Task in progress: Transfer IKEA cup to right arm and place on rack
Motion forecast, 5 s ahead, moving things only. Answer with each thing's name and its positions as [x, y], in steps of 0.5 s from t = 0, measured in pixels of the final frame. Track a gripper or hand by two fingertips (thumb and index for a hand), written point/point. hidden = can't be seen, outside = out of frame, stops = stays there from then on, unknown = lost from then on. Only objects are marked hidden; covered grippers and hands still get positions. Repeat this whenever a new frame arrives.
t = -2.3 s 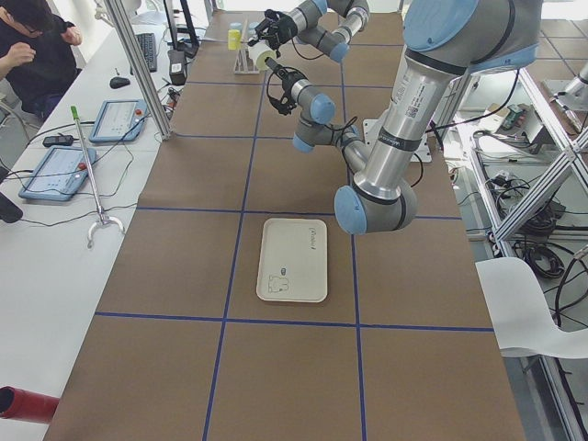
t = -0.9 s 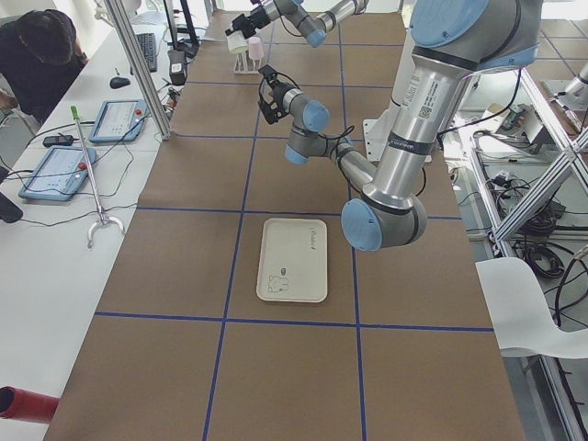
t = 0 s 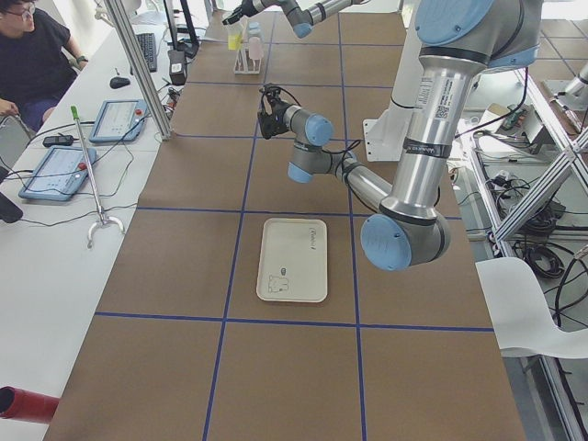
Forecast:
pale cream cup: [233, 28] [232, 31] [232, 35] [232, 41] [232, 48] stops
hand on the left: [14, 106]/[18, 111] [35, 96]/[40, 101] [59, 86]/[64, 90] [87, 74]/[93, 78] [114, 63]/[121, 67] [113, 63]/[120, 67] [113, 64]/[120, 68] stops
hand on the right: [78, 64]/[83, 69] [74, 57]/[78, 63] [76, 54]/[81, 60] [95, 58]/[102, 66] [114, 62]/[122, 71] stops
robot's left gripper: [267, 115]/[262, 91] [267, 117]/[262, 93] [267, 119]/[262, 94] [267, 118]/[262, 94] [267, 119]/[263, 95] [262, 137]/[261, 111] [240, 176]/[249, 150] [220, 214]/[233, 188] [216, 262]/[233, 236] [220, 293]/[235, 267] [221, 303]/[239, 278]
robot's right gripper: [225, 25]/[229, 19] [219, 26]/[224, 19] [224, 37]/[228, 30] [226, 40]/[230, 32] [225, 40]/[230, 29] [222, 23]/[225, 14] [238, 5]/outside [261, 5]/outside [278, 9]/outside [280, 10]/[279, 0] [281, 12]/[280, 4]

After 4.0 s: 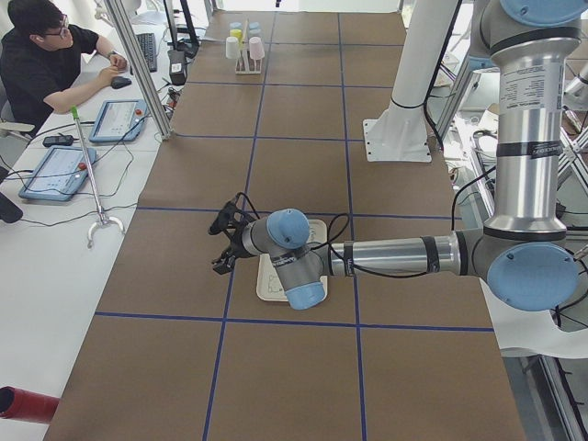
robot's left gripper: [216, 259]/[232, 234] [220, 292]/[235, 265] [220, 304]/[239, 279] [244, 294]/[262, 270] [256, 320]/[270, 290] [260, 326]/[273, 296] [259, 326]/[273, 295] [257, 325]/[271, 294] [256, 323]/[270, 293] [255, 323]/[269, 292] [264, 326]/[276, 294]
robot's right gripper: [277, 9]/outside [280, 10]/[279, 0] [281, 12]/[280, 3] [284, 15]/[284, 7] [285, 17]/[285, 11] [283, 16]/[284, 10] [280, 12]/[282, 5] [284, 11]/[287, 5] stops

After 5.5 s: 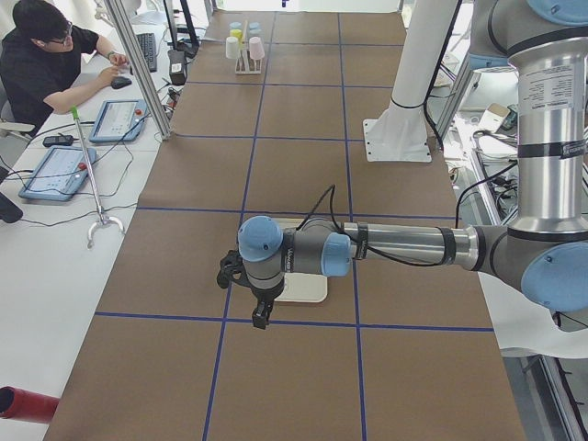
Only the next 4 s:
hand on the left: [115, 68]/[121, 69] [115, 68]/[121, 69] [115, 68]/[121, 69] [114, 67]/[121, 68] [113, 65]/[120, 68] [111, 64]/[118, 67] [110, 62]/[118, 66] [104, 65]/[112, 68] [76, 76]/[83, 79]
robot's left gripper: [266, 322]/[277, 290] [264, 320]/[276, 288] [262, 318]/[274, 287] [261, 318]/[273, 286] [260, 317]/[272, 286] [260, 317]/[272, 286] [260, 316]/[271, 284] [259, 312]/[267, 280] [259, 311]/[267, 279]

